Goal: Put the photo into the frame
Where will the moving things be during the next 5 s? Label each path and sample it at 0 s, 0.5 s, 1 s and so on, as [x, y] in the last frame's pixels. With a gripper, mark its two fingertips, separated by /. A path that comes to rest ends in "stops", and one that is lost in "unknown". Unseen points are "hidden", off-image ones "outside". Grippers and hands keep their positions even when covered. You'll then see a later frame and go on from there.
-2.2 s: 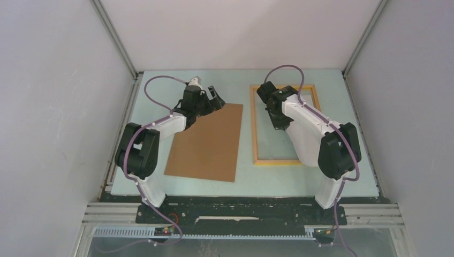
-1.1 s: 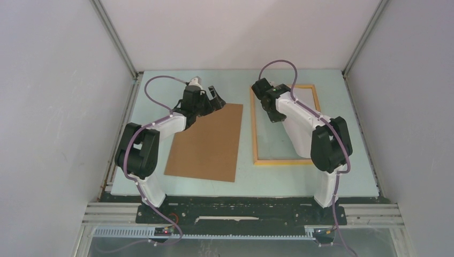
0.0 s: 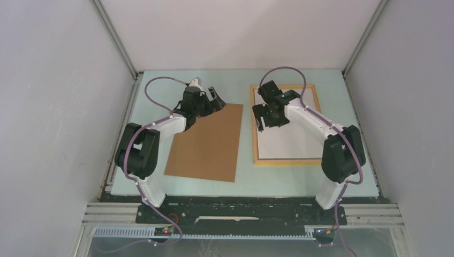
brown backing board: [207, 139] [207, 139] [207, 139] [207, 139] [207, 139] [207, 139] [207, 138] [214, 129] [222, 124] [228, 124] [234, 124]
robot's left gripper: [210, 109]/[224, 103] [210, 109]/[224, 103] [206, 115]/[220, 109] [171, 134]/[187, 125] [154, 159]/[165, 143] [162, 161]/[172, 145] [168, 156]/[177, 141] [173, 140]/[184, 129] [189, 132]/[195, 123] [209, 140]/[214, 130] [217, 145]/[224, 136]
robot's right gripper: [263, 130]/[279, 125] [261, 141]/[275, 143] [245, 154]/[256, 157] [235, 166]/[246, 170] [231, 168]/[242, 172] [225, 164]/[236, 170] [223, 163]/[234, 170] [226, 163]/[239, 169] [227, 164]/[240, 168] [231, 166]/[246, 165] [235, 158]/[249, 155]

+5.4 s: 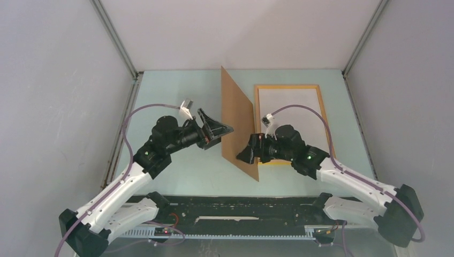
brown backing board: [238, 124] [245, 124] [251, 123] [257, 122] [265, 122] [267, 123] [265, 120] [264, 118] [265, 116] [282, 109] [299, 107]
robot's left gripper: [225, 137]/[232, 128] [239, 132]/[247, 124] [248, 130]/[255, 122] [248, 126]/[256, 119] [229, 124]/[239, 119] [232, 147]/[244, 140] [236, 158]/[247, 151] [237, 157]/[248, 150] [234, 154]/[246, 148] [226, 134]/[241, 130] [244, 119]/[255, 117]
robot's right gripper: [237, 156]/[251, 154] [239, 165]/[253, 157] [243, 154]/[260, 149] [260, 149]/[273, 147] [266, 140]/[281, 140] [267, 133]/[283, 136] [276, 119]/[286, 124] [278, 118]/[280, 118] [281, 118]/[281, 118] [307, 112]/[307, 112] [323, 109]/[323, 109]

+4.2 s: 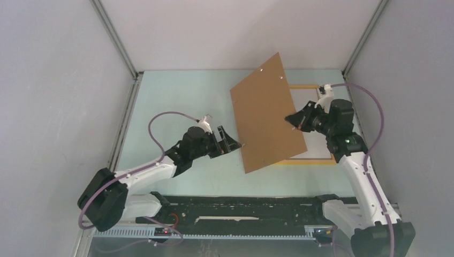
white photo sheet: [292, 123] [292, 123] [292, 123] [293, 123] [290, 123] [281, 123] stops
yellow wooden picture frame: [292, 124] [292, 124] [292, 124] [292, 124] [290, 124] [280, 124] stops
brown backing board: [266, 114] [296, 105] [301, 109] [302, 109] [295, 109] [290, 109] [285, 106] [281, 110] [281, 111] [281, 113] [280, 114]
robot's left gripper: [227, 149]/[240, 144] [232, 122]/[247, 119] [252, 123]/[261, 121] [257, 128]/[263, 127] [256, 127]/[258, 127] [244, 124]/[246, 123] stops
robot's right gripper: [287, 117]/[287, 117] [319, 109]/[319, 109] [325, 111]/[325, 111] [325, 112]/[325, 112] [318, 111]/[318, 111] [313, 109]/[313, 109] [308, 108]/[308, 108] [305, 113]/[305, 113] [306, 114]/[306, 114] [306, 117]/[306, 117] [302, 117]/[302, 117]

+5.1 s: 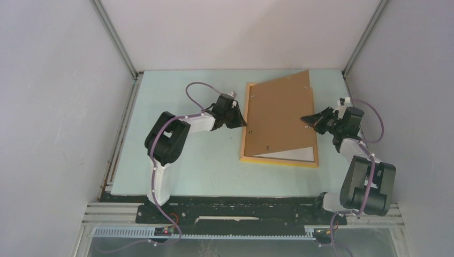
brown backing board: [279, 114] [279, 116] [280, 119] [279, 119] [279, 122] [278, 126] [277, 125] [274, 124] stops
robot's left gripper: [244, 125]/[246, 125] [244, 125]/[245, 125] [244, 125]/[245, 125] [243, 125]/[245, 125] [243, 127]/[245, 126] [241, 123]/[245, 123] [238, 124]/[250, 123] [235, 130]/[248, 128] stops
robot's right gripper: [302, 118]/[302, 118] [300, 121]/[302, 124] [297, 125]/[307, 131] [295, 130]/[306, 134] [296, 126]/[314, 130] [303, 125]/[321, 131] [310, 133]/[323, 145] [296, 140]/[309, 150] stops

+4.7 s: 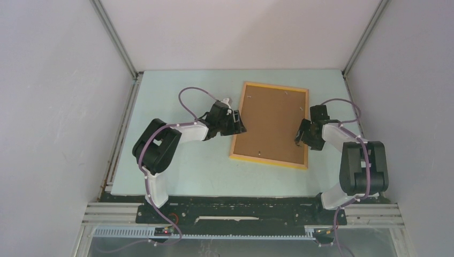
robot's right gripper: [298, 143]/[311, 148] [298, 144]/[312, 149] [299, 147]/[311, 152] [302, 146]/[309, 149] [303, 143]/[310, 147] [299, 141]/[312, 148] [300, 142]/[311, 148] [302, 145]/[310, 150] [307, 149]/[309, 150] [301, 145]/[313, 150] [299, 149]/[309, 153]

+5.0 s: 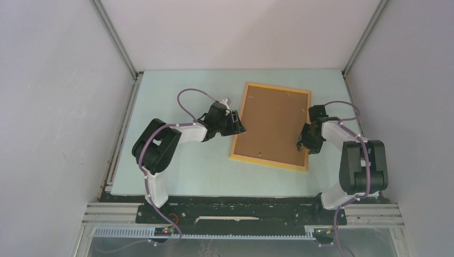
robot's right gripper: [299, 149]/[309, 153] [303, 150]/[308, 152] [306, 152]/[308, 152] [302, 141]/[314, 147] [300, 125]/[314, 133] [303, 107]/[313, 114] [305, 112]/[314, 116] [305, 111]/[314, 115] [311, 111]/[311, 112] [305, 110]/[316, 115] [289, 138]/[305, 144]

